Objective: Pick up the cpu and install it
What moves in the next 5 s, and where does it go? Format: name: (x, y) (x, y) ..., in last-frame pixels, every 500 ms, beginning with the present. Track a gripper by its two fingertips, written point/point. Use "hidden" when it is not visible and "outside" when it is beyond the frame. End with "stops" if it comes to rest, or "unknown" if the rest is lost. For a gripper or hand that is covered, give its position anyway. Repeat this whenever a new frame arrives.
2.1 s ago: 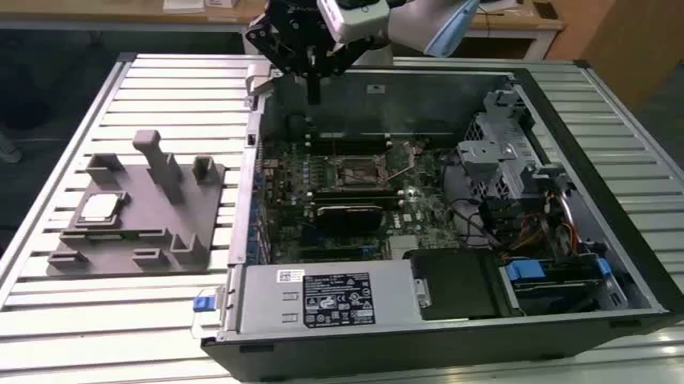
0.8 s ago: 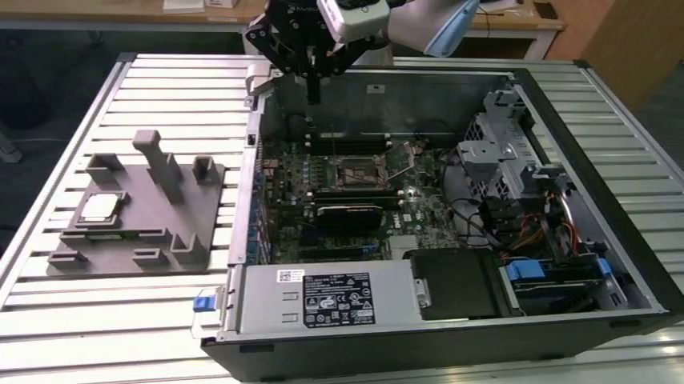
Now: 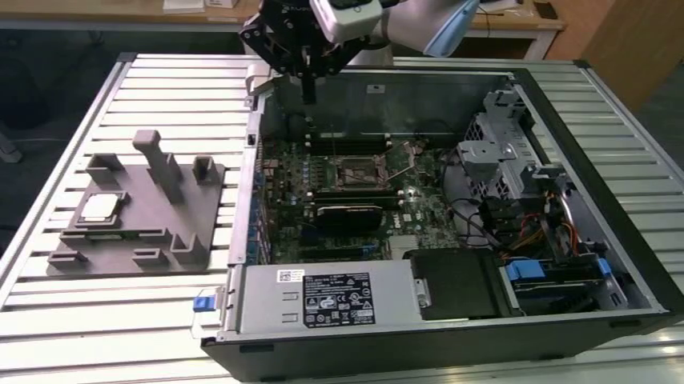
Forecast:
gripper: (313, 111)/(312, 111) (308, 111)/(307, 111) (302, 111)/(301, 111) (296, 111)/(295, 111) (289, 111)/(288, 111) (282, 112)/(281, 112) (275, 112)/(274, 112) (267, 112)/(267, 112) (260, 112)/(259, 112) (253, 112)/(253, 112) (248, 113)/(248, 112)

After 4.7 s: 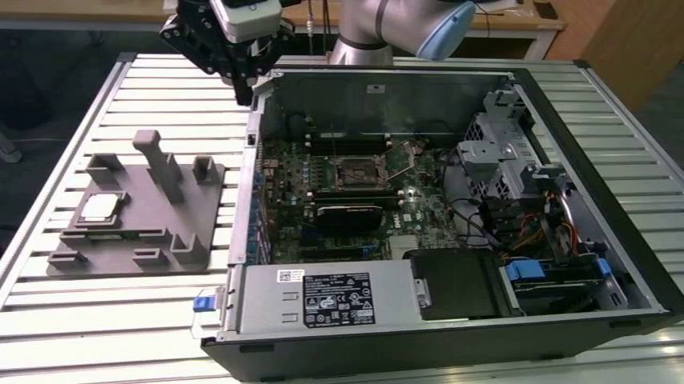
gripper: (251, 112)/(251, 112) (247, 113)/(246, 113) (242, 115)/(241, 115) (236, 118)/(236, 118) (232, 119)/(232, 119) (228, 120)/(228, 120) (224, 121)/(224, 121) (219, 122)/(219, 122) (214, 123)/(213, 123) (208, 125)/(208, 125) (203, 126)/(202, 126)

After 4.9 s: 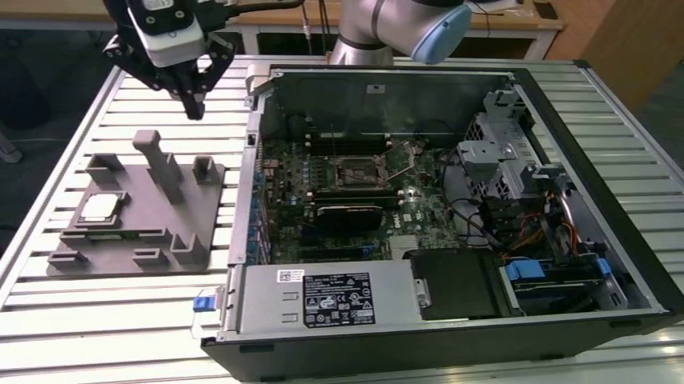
gripper: (204, 126)/(203, 126) (199, 127)/(199, 127) (194, 129)/(193, 129) (189, 130)/(189, 130) (186, 132)/(185, 132) (183, 133)/(182, 133) (180, 135)/(179, 135) (177, 136)/(177, 136) (175, 137)/(174, 137) (172, 139)/(171, 139) (169, 140)/(168, 140)

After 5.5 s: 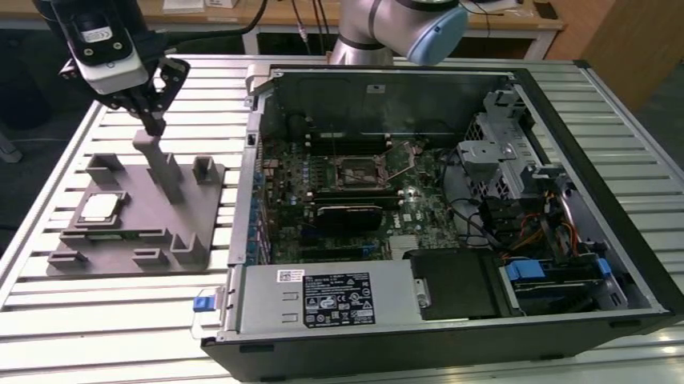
gripper: (166, 141)/(165, 141) (162, 143)/(162, 143) (159, 144)/(158, 144) (156, 145)/(155, 145) (150, 147)/(150, 147) (143, 149)/(142, 149) (137, 151)/(136, 151) (133, 153)/(132, 153) (129, 154)/(128, 154) (125, 157)/(124, 157) (121, 160)/(120, 160)

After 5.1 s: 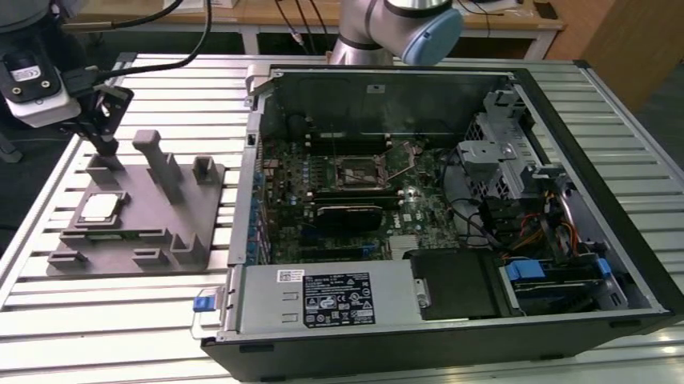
gripper: (120, 161)/(120, 161) (115, 164)/(115, 163) (111, 166)/(111, 166) (109, 168)/(109, 168) (109, 168)/(109, 168) (109, 169)/(109, 169) (108, 170)/(108, 170) (107, 171)/(106, 171) (105, 174)/(105, 174) (104, 177)/(103, 177) (102, 180)/(101, 180)

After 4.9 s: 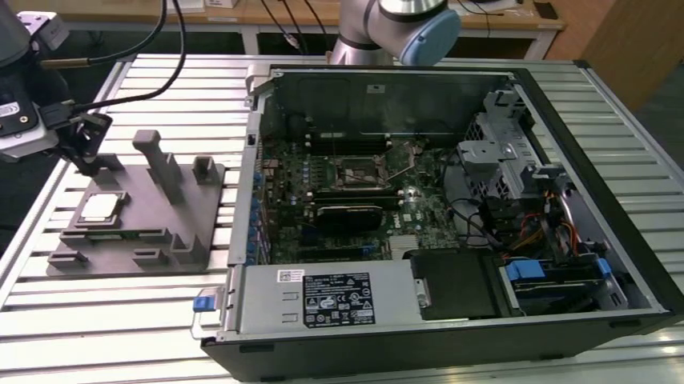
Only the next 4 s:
gripper: (102, 179)/(102, 179) (100, 182)/(100, 182) (98, 185)/(97, 185) (97, 187)/(96, 187) (96, 190)/(96, 190) (96, 193)/(96, 193) (96, 196)/(95, 196) (95, 199)/(95, 199) (95, 202)/(95, 202)

